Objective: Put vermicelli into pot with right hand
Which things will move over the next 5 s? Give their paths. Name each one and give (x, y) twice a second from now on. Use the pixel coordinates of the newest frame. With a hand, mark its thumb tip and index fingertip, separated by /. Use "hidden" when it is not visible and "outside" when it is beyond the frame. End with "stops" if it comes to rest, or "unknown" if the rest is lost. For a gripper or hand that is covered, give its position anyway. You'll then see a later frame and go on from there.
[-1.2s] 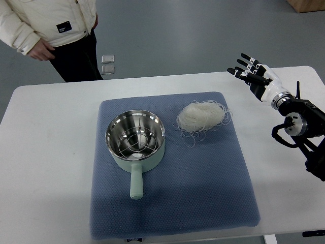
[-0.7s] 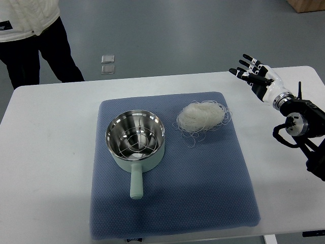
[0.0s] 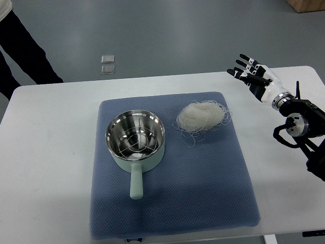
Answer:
white vermicelli bundle: (202, 116) (202, 116) (202, 116) (202, 116) (202, 116) (202, 116) (201, 117) (200, 114) (189, 100) (154, 99) (149, 113)
right robot hand: (241, 76)/(228, 71) (241, 77)/(228, 71) (240, 77)/(227, 72) (230, 85)/(222, 69) (214, 105)/(205, 74) (210, 122)/(185, 97) (211, 127)/(188, 105) (207, 121)/(191, 104) (195, 102)/(184, 84) (164, 97)/(149, 76) (166, 91)/(155, 63)

